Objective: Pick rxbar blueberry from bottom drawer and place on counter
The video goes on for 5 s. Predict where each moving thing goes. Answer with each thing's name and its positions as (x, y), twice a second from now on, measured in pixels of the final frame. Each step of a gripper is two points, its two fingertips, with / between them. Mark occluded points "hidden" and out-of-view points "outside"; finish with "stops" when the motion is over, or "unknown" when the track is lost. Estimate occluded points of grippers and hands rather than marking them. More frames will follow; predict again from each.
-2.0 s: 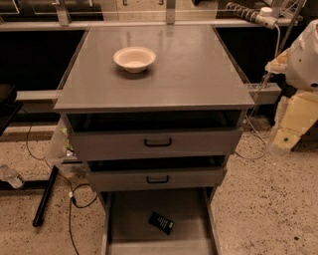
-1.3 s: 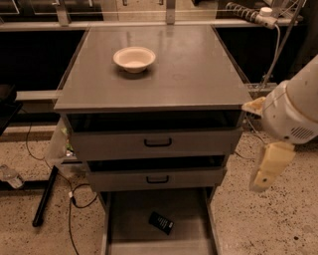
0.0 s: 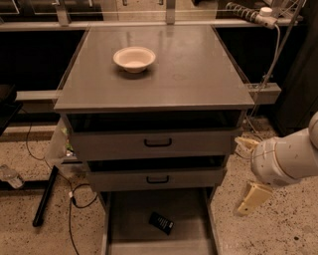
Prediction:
robot gripper: (236, 139)/(238, 214) (228, 146)/(230, 216) (217, 158)/(218, 220) (210, 169)/(208, 226) (207, 174)/(203, 229) (203, 178)/(199, 230) (197, 188)/(192, 235) (192, 195)/(186, 240) (188, 198)/(181, 241) (186, 199)/(177, 240) (183, 200)/(175, 241)

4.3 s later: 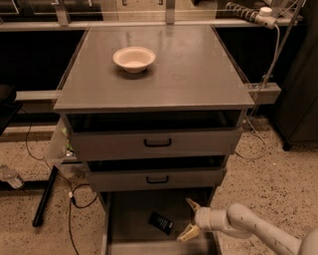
robot gripper: (187, 199)/(178, 240) (184, 200)/(176, 241) (181, 201)/(173, 242) (178, 202)/(170, 243) (174, 207)/(166, 246) (171, 210)/(163, 249) (170, 210)/(161, 247) (170, 208)/(160, 245) (170, 207)/(159, 244) (169, 208)/(159, 241) (166, 213)/(159, 233)

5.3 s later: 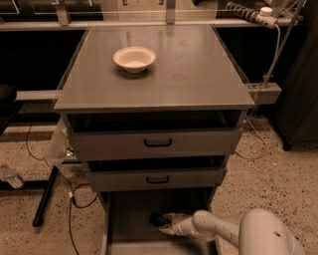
dark blue rxbar blueberry: (161, 222) (161, 222) (161, 222) (165, 219) (171, 216) (184, 209) (197, 200) (201, 192) (205, 184) (205, 185) (205, 192)
robot gripper: (163, 216)/(159, 229) (163, 216)/(159, 229) (163, 216)/(159, 229) (166, 213)/(162, 226) (172, 210)/(168, 222) (184, 202)/(181, 215) (198, 193)/(194, 207) (201, 185)/(198, 199) (204, 176)/(203, 192) (204, 178)/(203, 194) (203, 183)/(202, 201)

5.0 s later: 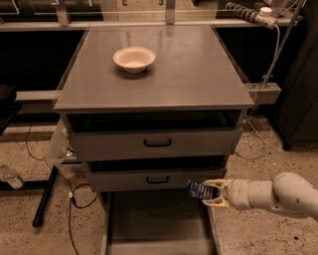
dark blue rxbar blueberry: (205, 192) (204, 189) (203, 171) (198, 139) (196, 122) (192, 107) (184, 81) (177, 75) (176, 71) (184, 68) (190, 69)
robot gripper: (203, 183)/(202, 201) (202, 179)/(203, 201) (202, 159)/(205, 184) (194, 126)/(199, 152) (191, 108)/(195, 134) (188, 93)/(191, 118) (181, 69)/(182, 91) (177, 63)/(175, 83) (176, 59)/(173, 78) (183, 58)/(180, 75) (190, 59)/(187, 75)

